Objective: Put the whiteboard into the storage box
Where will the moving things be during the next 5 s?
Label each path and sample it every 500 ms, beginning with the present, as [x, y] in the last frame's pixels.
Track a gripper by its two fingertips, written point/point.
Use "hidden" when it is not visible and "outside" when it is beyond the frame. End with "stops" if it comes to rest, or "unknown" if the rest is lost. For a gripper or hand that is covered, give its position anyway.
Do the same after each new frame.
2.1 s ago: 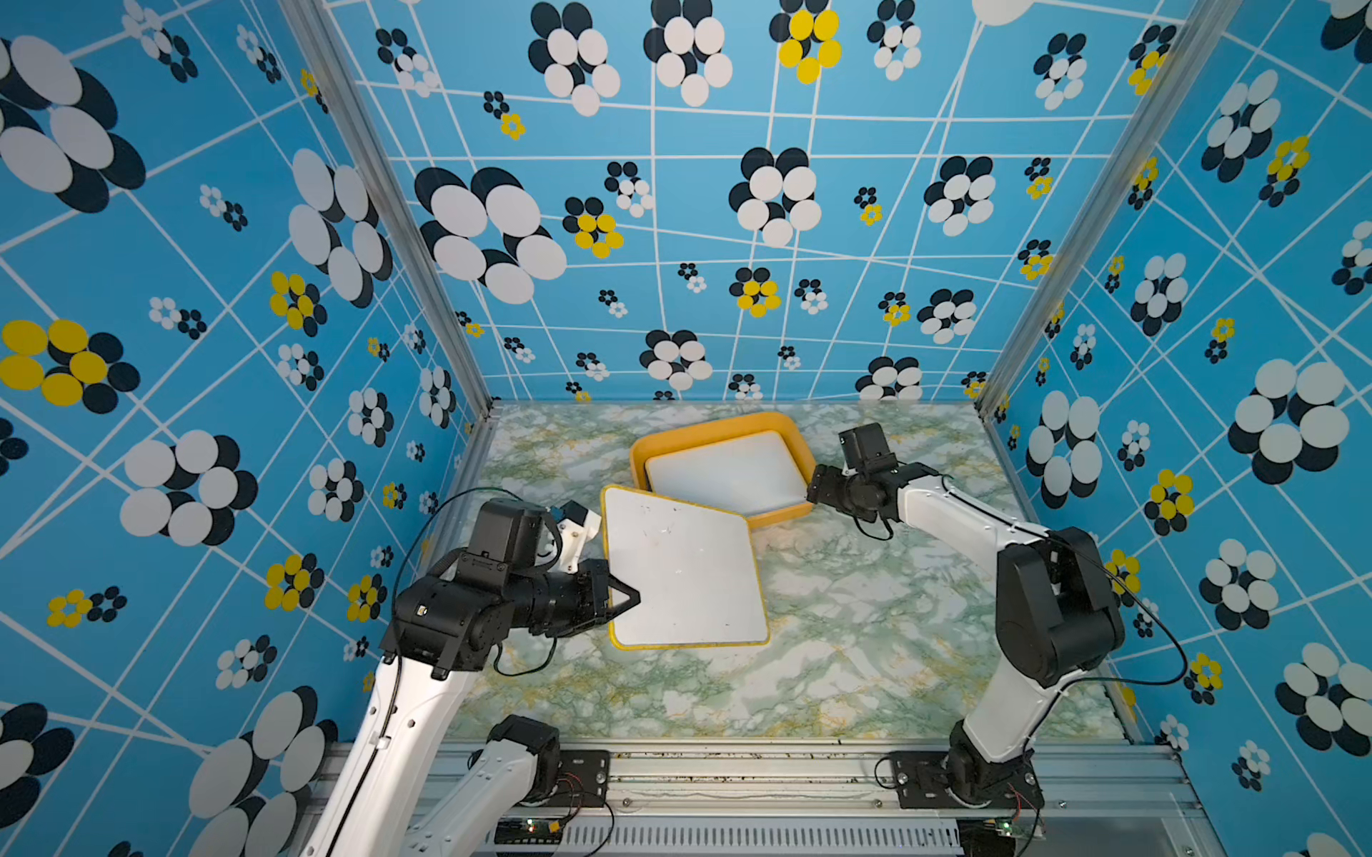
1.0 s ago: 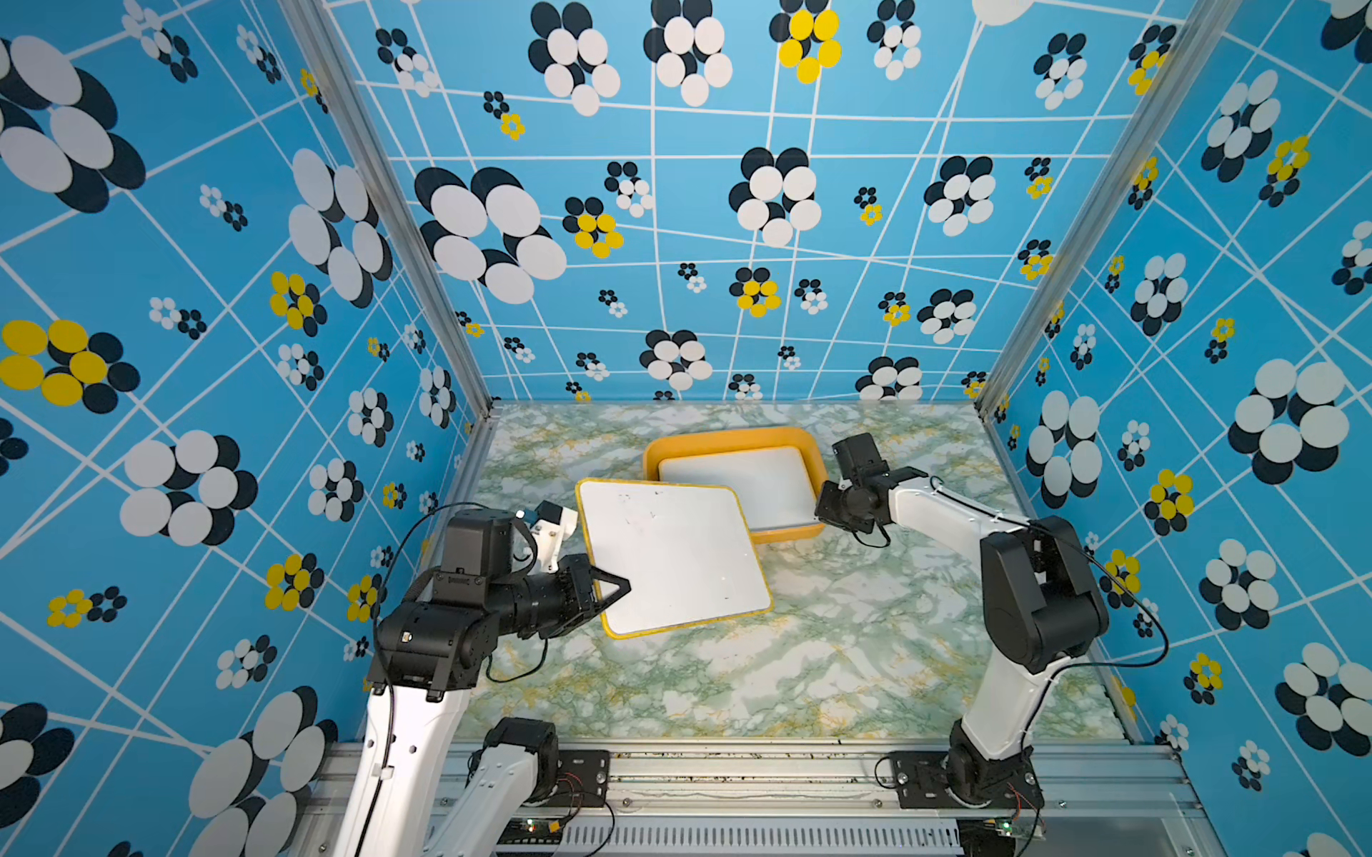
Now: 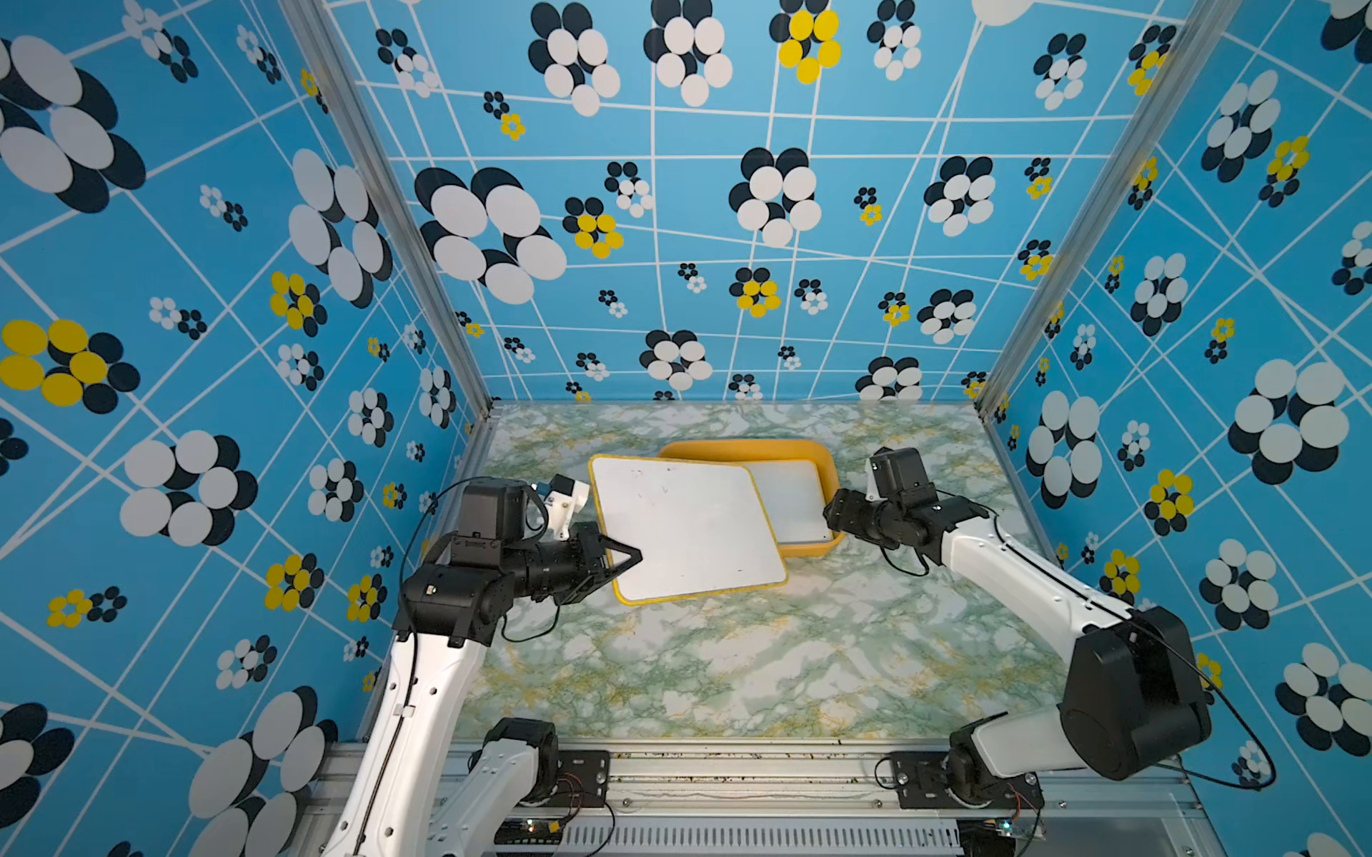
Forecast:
yellow-framed whiteboard: [688, 527] [701, 503] [725, 493] [744, 478] [740, 474] [748, 473] [759, 475] [759, 478] [759, 482] [757, 488] [755, 493]
robot's left gripper: [638, 555]/[640, 554] [653, 527]/[655, 526] [684, 506]/[686, 505] [701, 490]/[703, 489] [704, 478]/[706, 477] [709, 479]/[711, 478] [719, 482]/[721, 480] [714, 484]/[715, 483] [711, 489]/[712, 488] [704, 502]/[708, 498] [698, 510]/[704, 506]
robot's right gripper: [826, 511]/[860, 523] [850, 531]/[893, 543] [862, 544]/[911, 551] [867, 550]/[920, 557] [867, 557]/[921, 562] [869, 556]/[923, 561] [868, 557]/[922, 563] [865, 565]/[918, 571] stops

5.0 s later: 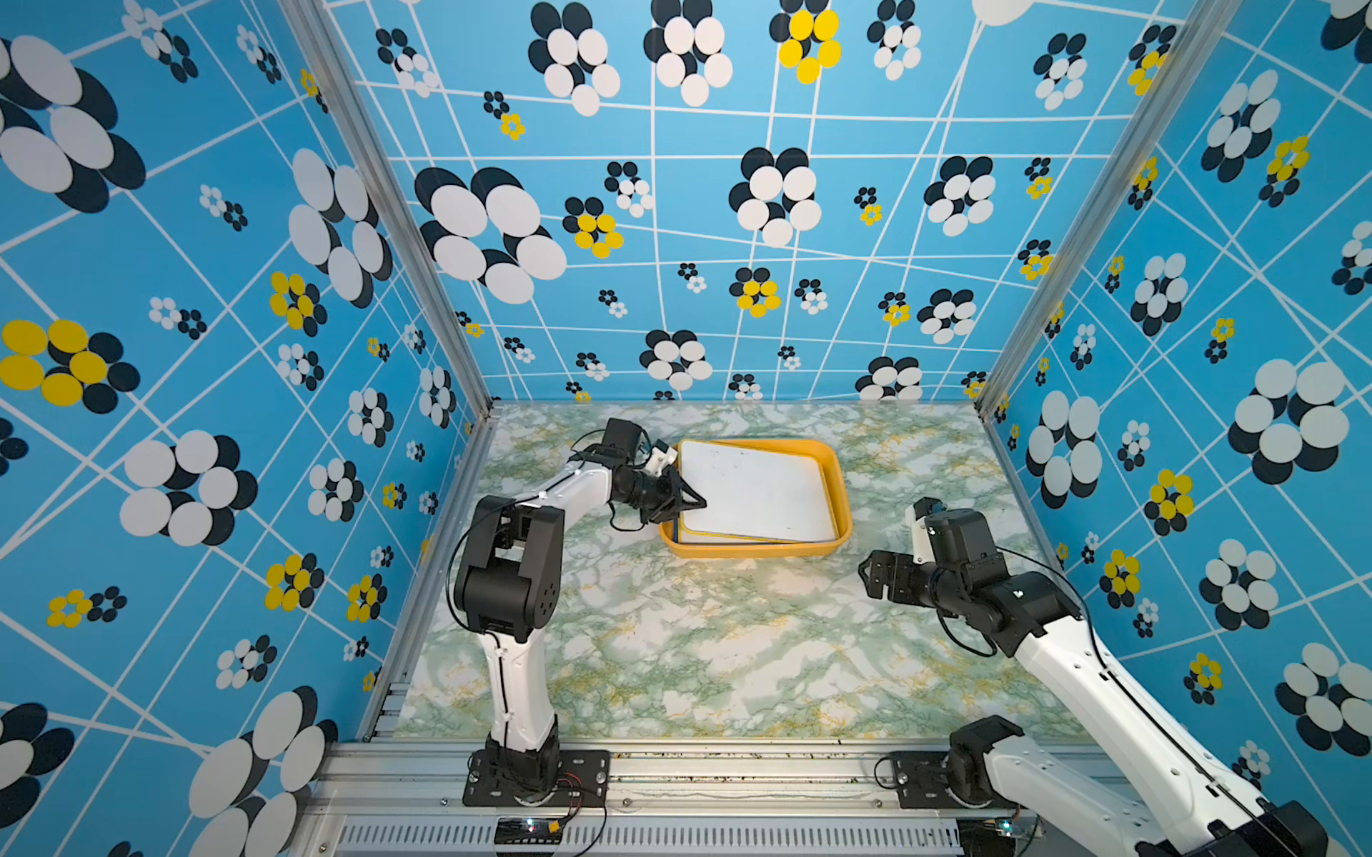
robot's left gripper: [698, 510]/[704, 506] [699, 512]/[705, 508] [697, 510]/[704, 505] [686, 511]/[699, 503] [684, 512]/[701, 500] [681, 519]/[703, 505] [669, 527]/[694, 517] [666, 531]/[695, 524] [663, 525]/[693, 520] [669, 510]/[701, 511] [624, 513]/[664, 516]

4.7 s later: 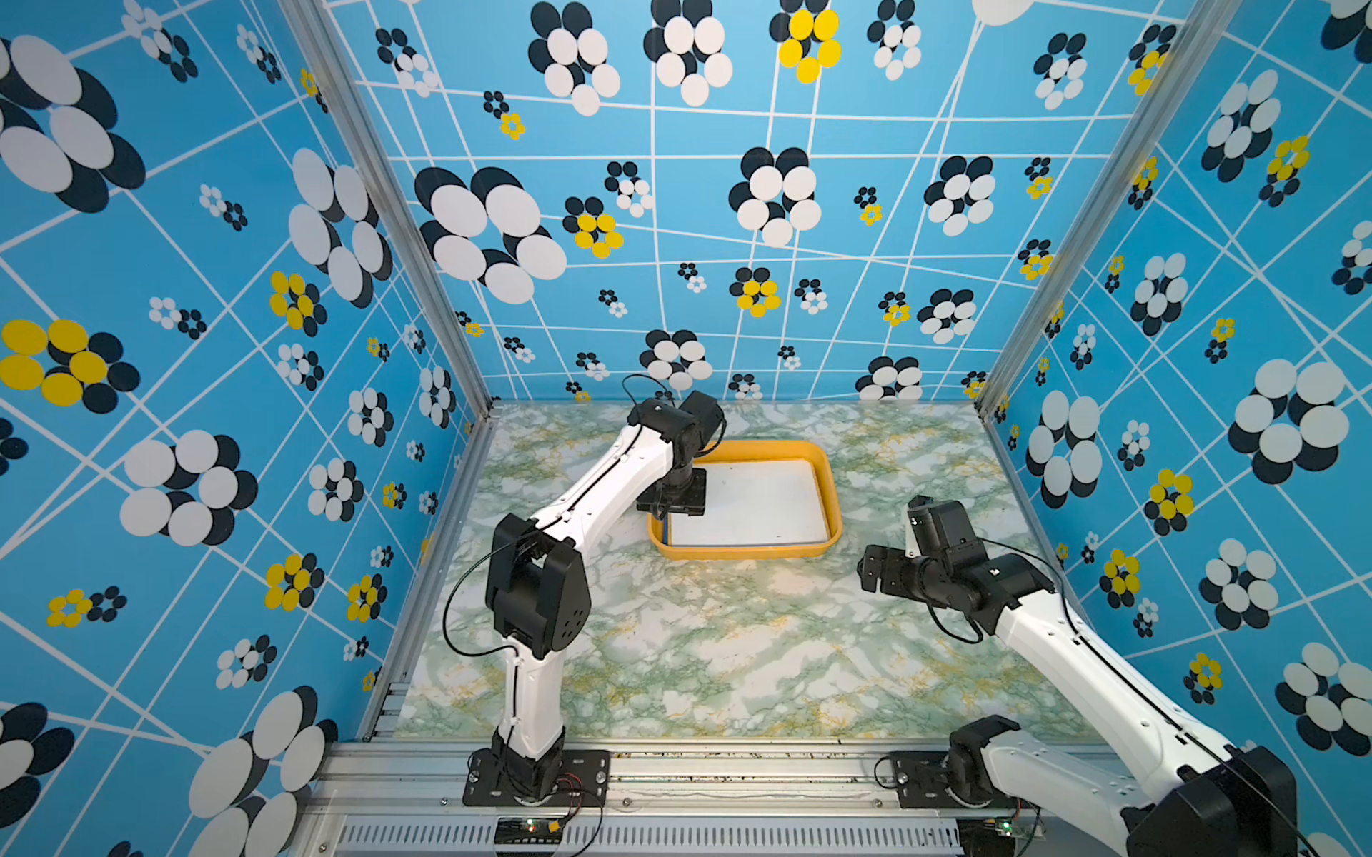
robot's left gripper: [655, 510]/[689, 513] [588, 513]/[634, 510] [547, 519]/[605, 515] [534, 513]/[591, 510] [531, 507]/[586, 507] [531, 501]/[586, 499] [538, 512]/[592, 510] stops
robot's right gripper: [860, 567]/[914, 578] [868, 522]/[924, 531] [873, 495]/[930, 497] [912, 490]/[965, 502] [918, 495]/[972, 509] [925, 510]/[979, 526] [930, 520]/[983, 539] [920, 519]/[972, 534] [908, 513]/[960, 524] [890, 513]/[941, 516] [893, 514]/[943, 519]

